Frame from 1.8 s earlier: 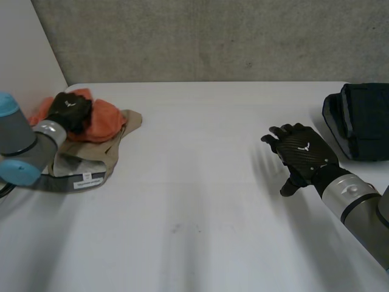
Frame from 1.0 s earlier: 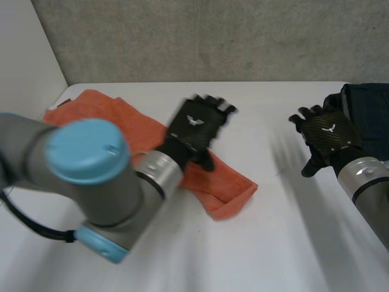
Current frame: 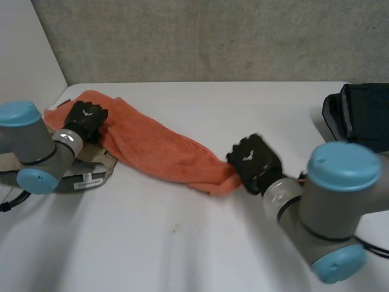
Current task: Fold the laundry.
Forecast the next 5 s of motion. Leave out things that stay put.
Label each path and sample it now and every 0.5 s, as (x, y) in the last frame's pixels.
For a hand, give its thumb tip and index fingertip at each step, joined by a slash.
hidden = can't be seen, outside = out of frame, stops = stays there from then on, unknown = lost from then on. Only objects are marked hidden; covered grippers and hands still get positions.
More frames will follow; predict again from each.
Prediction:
orange towel: (149, 145) (207, 162) (240, 172) (237, 172) (237, 172) (236, 170) (236, 169) (231, 167) (230, 163) (232, 141) (226, 76)
left robot hand: (97, 137)/(106, 117) (147, 140)/(158, 116) (170, 144)/(180, 103) (157, 172)/(163, 114) (155, 209)/(156, 158) (153, 207)/(154, 157) (151, 205)/(151, 157) (172, 214)/(175, 170) (168, 199)/(174, 165) (132, 133)/(140, 111) (126, 77)/(136, 53)
right robot hand: (244, 184)/(230, 161) (298, 141)/(287, 121) (321, 132)/(310, 103) (296, 182)/(284, 143) (279, 217)/(271, 189) (280, 206)/(273, 183) (281, 196)/(276, 178) (300, 165)/(296, 148) (326, 147)/(320, 129) (338, 123)/(328, 104) (332, 62)/(321, 40)

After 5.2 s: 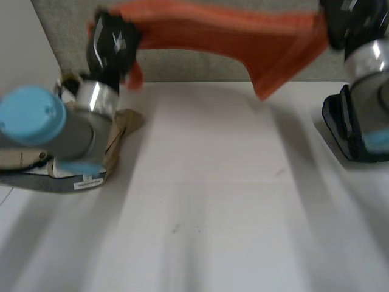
orange towel: (225, 38) (222, 143) (218, 145) (216, 145) (214, 145) (220, 162) (227, 150) (225, 54) (230, 127) (238, 183) (240, 171)
left robot hand: (128, 69)/(139, 43) (154, 159)/(163, 142) (132, 172)/(140, 122) (123, 179)/(124, 142) (115, 175)/(112, 157) (106, 183)/(109, 170) (107, 168)/(117, 150) (108, 83)/(119, 55) (129, 151)/(140, 135) (131, 187)/(143, 172) (141, 146)/(149, 132)
right robot hand: (334, 44)/(325, 18) (315, 171)/(302, 146) (314, 170)/(309, 151) (318, 170)/(313, 152) (321, 166)/(317, 149) (346, 174)/(332, 153) (363, 168)/(341, 142) (351, 73)/(339, 42) (343, 165)/(325, 137) (371, 200)/(349, 173) (348, 150)/(337, 131)

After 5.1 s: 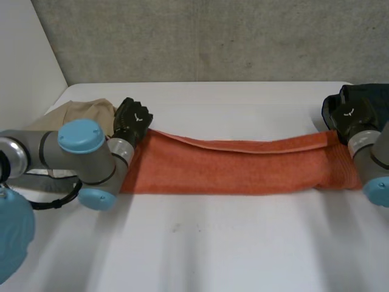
orange towel: (240, 165) (243, 161) (242, 161) (242, 161) (246, 159) (252, 139) (261, 122) (270, 151) (268, 171) (270, 178) (254, 190)
left robot hand: (144, 135)/(151, 122) (145, 125)/(159, 99) (128, 153)/(143, 112) (134, 167)/(148, 130) (139, 162)/(152, 118) (155, 156)/(161, 108) (172, 152)/(174, 109) (163, 157)/(171, 128) (174, 185)/(186, 146) (170, 169)/(180, 144) (115, 171)/(124, 150)
right robot hand: (340, 137)/(332, 120) (337, 131)/(331, 103) (336, 153)/(322, 103) (329, 153)/(309, 108) (321, 133)/(301, 103) (323, 84)/(316, 61) (331, 36)/(337, 11) (328, 47)/(335, 25) (317, 75)/(320, 58) (315, 90)/(317, 76) (338, 148)/(326, 129)

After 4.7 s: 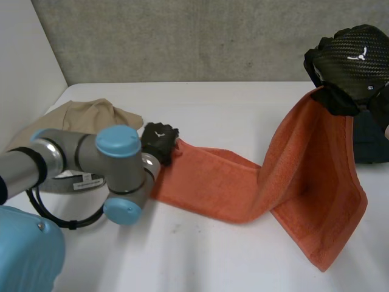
orange towel: (270, 181) (243, 196) (231, 49) (221, 107) (230, 153) (239, 164) (240, 161) (228, 186) (221, 189) (222, 167) (221, 162)
left robot hand: (168, 162)/(177, 144) (79, 177)/(89, 155) outside (115, 151)/(122, 129) (78, 209)/(103, 177) (87, 214)/(115, 174) (109, 184)/(128, 153) (90, 222)/(105, 202) (91, 208)/(102, 190) (112, 138)/(120, 117) (121, 136)/(130, 103)
right robot hand: (314, 96)/(316, 83) (355, 182)/(333, 160) outside (323, 150)/(311, 123) (358, 192)/(340, 169) (381, 197)/(364, 176) (380, 181)/(367, 159) (382, 206)/(362, 183) (362, 191)/(342, 167) (326, 136)/(314, 112) (328, 142)/(317, 118)

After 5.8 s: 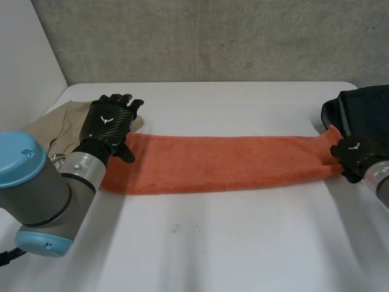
orange towel: (220, 162) (222, 165) (170, 165) (173, 165) (173, 165) (171, 165) (167, 167) (172, 168) (198, 175) (224, 182) (225, 186)
left robot hand: (132, 161)/(142, 102) (119, 153)/(126, 92) (75, 137)/(74, 73) (143, 171)/(152, 124) (143, 165)/(153, 134) (125, 160)/(133, 129) (113, 175)/(120, 134) (132, 163)/(137, 117) (127, 161)/(131, 110) (122, 159)/(125, 104) (142, 171)/(146, 112)
right robot hand: (346, 176)/(334, 152) (353, 145)/(337, 122) (148, 184)/(98, 151) (224, 198)/(200, 152) (237, 198)/(221, 157) (233, 196)/(217, 155) (229, 196)/(213, 152) (236, 196)/(219, 153) (266, 191)/(248, 152) (297, 186)/(276, 152) (286, 186)/(267, 147)

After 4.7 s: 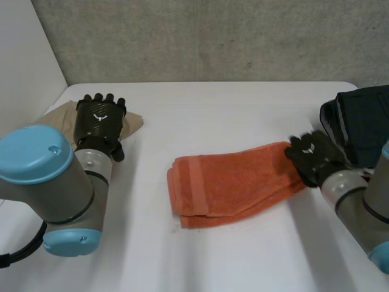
orange towel: (234, 184) (218, 186) (205, 189) (201, 189) (197, 188) (196, 181) (207, 160) (245, 134) (291, 118) (337, 103) (365, 94)
left robot hand: (120, 159)/(122, 101) (157, 179)/(161, 120) (184, 207)/(189, 148) (183, 195)/(200, 135) (186, 170)/(215, 108) (186, 170)/(215, 107) (185, 166)/(214, 101) (183, 163)/(212, 97) (183, 167)/(212, 102) (183, 171)/(212, 106) (183, 173)/(211, 109)
right robot hand: (309, 184)/(288, 152) (272, 188)/(253, 144) (238, 198)/(219, 149) (231, 218)/(208, 167) (226, 229)/(200, 175) (216, 216)/(194, 174) (227, 180)/(208, 148) (265, 143)/(249, 113) (310, 131)/(298, 102) (356, 118)/(346, 92) (383, 111)/(376, 85)

